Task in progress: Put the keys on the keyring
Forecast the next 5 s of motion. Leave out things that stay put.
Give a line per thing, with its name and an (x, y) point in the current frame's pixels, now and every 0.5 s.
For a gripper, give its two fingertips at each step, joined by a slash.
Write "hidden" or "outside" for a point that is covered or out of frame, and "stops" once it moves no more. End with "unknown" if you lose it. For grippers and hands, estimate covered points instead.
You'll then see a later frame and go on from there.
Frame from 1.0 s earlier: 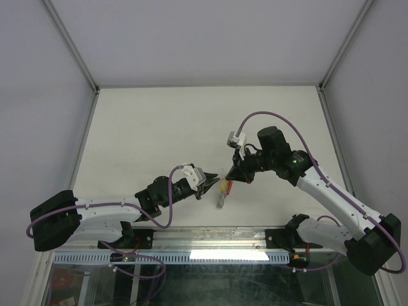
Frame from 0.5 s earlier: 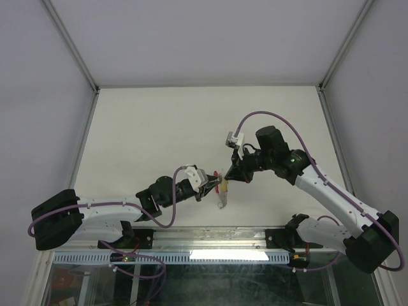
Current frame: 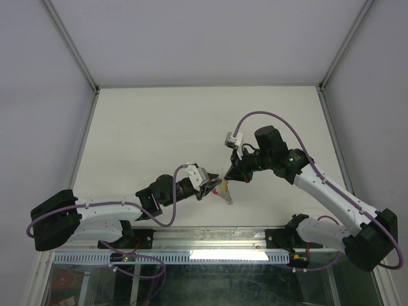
key with yellow tag: (224, 184) (223, 185) (226, 184) (225, 182) (224, 182) (225, 180) (225, 181) (226, 182) (229, 180) (232, 180) (233, 181)
robot's right gripper: (225, 177)/(225, 177) (225, 178)/(225, 178) (225, 178)/(225, 178) (228, 175)/(228, 174) (231, 172)/(239, 162) (224, 183)/(231, 175) (222, 180)/(226, 176) (225, 179)/(225, 179) (228, 177)/(228, 177) (231, 177)/(232, 176) (231, 178)/(231, 177)

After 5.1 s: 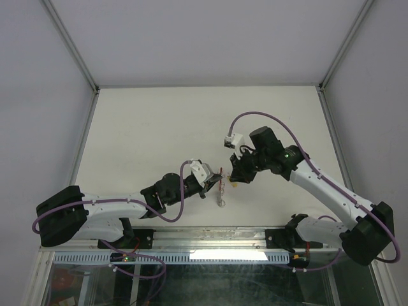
metal keyring holder with red handle: (222, 187) (222, 187) (221, 187) (221, 187) (215, 181) (201, 161) (208, 163) (202, 164) (196, 165) stops
key with yellow tag: (233, 181) (230, 185) (227, 185) (224, 183) (217, 174) (203, 152) (209, 152) (201, 148) (191, 145) stops
robot's left gripper: (221, 175)/(222, 175) (221, 175)/(222, 175) (221, 175)/(221, 175) (221, 175)/(221, 175) (212, 164)/(212, 165) (198, 146)/(199, 146) (207, 150)/(207, 151) (196, 140)/(198, 141) (176, 121)/(191, 126) (139, 127)/(164, 126) (137, 141)/(161, 138)
robot's right gripper: (231, 179)/(231, 179) (229, 184)/(229, 184) (226, 185)/(227, 183) (233, 176)/(237, 170) (236, 168)/(241, 163) (239, 164)/(245, 159) (244, 160)/(251, 156) (242, 163)/(251, 158) (236, 155)/(256, 148) (235, 155)/(254, 146) (238, 147)/(259, 145)

